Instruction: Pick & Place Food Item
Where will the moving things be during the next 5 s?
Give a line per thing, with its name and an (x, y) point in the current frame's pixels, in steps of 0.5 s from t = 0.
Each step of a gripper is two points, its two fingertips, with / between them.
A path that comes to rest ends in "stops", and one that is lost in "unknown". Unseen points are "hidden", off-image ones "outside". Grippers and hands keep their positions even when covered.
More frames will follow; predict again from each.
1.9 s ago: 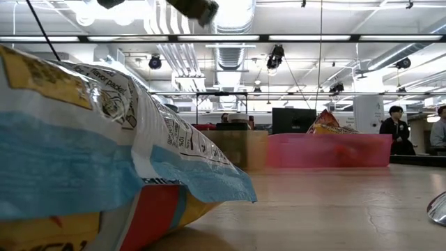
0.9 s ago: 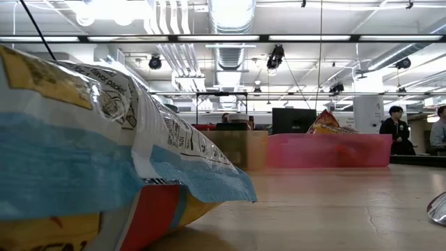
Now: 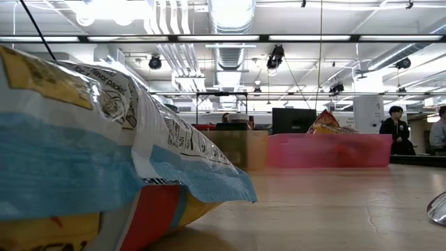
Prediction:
green-labelled spice bottle: hidden hidden hidden hidden hidden (233, 75) (243, 83) (242, 88) (246, 113) (251, 132) (250, 137)
robot's right gripper: outside outside outside outside (214, 4)/(222, 12) (234, 62)/(243, 65) (249, 72)/(253, 74) (240, 71)/(242, 70) (252, 101)/(251, 99) (258, 118)/(254, 118) (252, 117)/(249, 118)

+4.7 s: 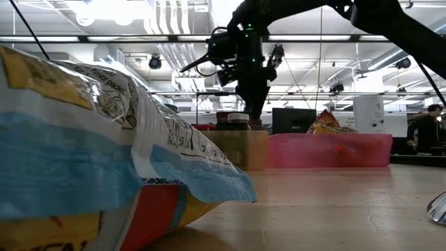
robot's right gripper: (256, 117)/(253, 118) (249, 117)/(246, 119) (252, 124)/(249, 125) (253, 126)/(250, 127) (252, 126)/(250, 127) (257, 112)/(256, 114) (255, 84)/(253, 88) (255, 43)/(243, 53) (262, 45)/(233, 67) (232, 60)/(211, 110) (204, 109)/(211, 146)

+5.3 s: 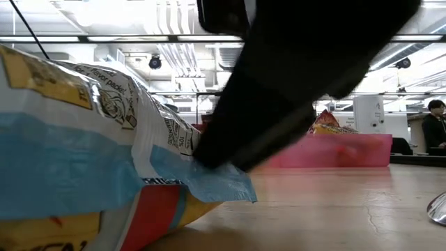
blue and yellow ramen packet: (101, 155) (96, 156) (89, 165) (92, 158) (127, 103) (218, 67) (257, 63) (270, 81) (282, 99) (290, 107) (291, 117)
robot's right gripper: (205, 156)/(214, 180) (184, 155)/(195, 183) (183, 200)/(187, 204) (184, 192)/(184, 192) (178, 80)/(178, 81) (224, 14)/(225, 15) (268, 36)/(268, 36) (286, 65)/(286, 65) (290, 81)/(290, 81) (296, 83)/(296, 83) (297, 93)/(297, 93)

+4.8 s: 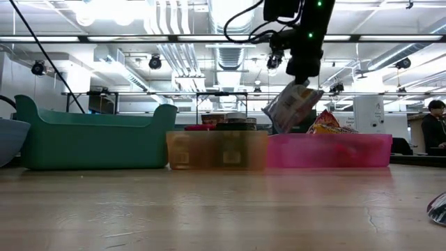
blue and yellow ramen packet: (293, 108) (288, 130) (289, 137) (290, 144) stops
metal spoon: (442, 208) (442, 208) (442, 208) (442, 208) (442, 208) (442, 208) (442, 208) (442, 208) (442, 208) (444, 211) (370, 104)
robot's right gripper: (297, 86)/(297, 86) (290, 108)/(290, 108) (292, 138)/(292, 138) (294, 142)/(295, 140) (293, 125)/(298, 119) (301, 96)/(302, 92) (383, 81)/(362, 86) outside outside outside (353, 116)/(352, 116)

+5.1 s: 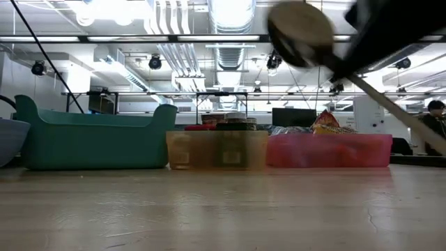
metal spoon: (352, 77) (264, 17) hidden hidden hidden hidden (125, 1) (123, 22) (117, 69) hidden hidden
robot's left gripper: outside outside outside outside outside outside outside (132, 5)/(132, 5) (105, 78)/(105, 78) (97, 122)/(97, 122) (96, 146)/(96, 146)
robot's right gripper: (330, 89)/(329, 89) outside outside outside outside outside outside outside outside outside outside

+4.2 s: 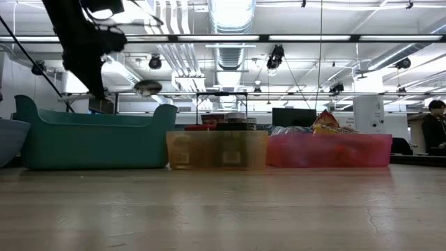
robot's left gripper: (102, 97)/(102, 97) (93, 132)/(93, 132) (94, 153)/(94, 153) (94, 159)/(94, 159) (89, 157)/(90, 160) (96, 125)/(99, 125) (117, 65)/(118, 51) (128, 32)/(110, 4) (124, 34)/(101, 9) (126, 57)/(105, 38) (101, 47)/(70, 26)
robot's right gripper: outside outside outside outside outside outside outside outside outside outside/(370, 0) (400, 4)/(363, 28)

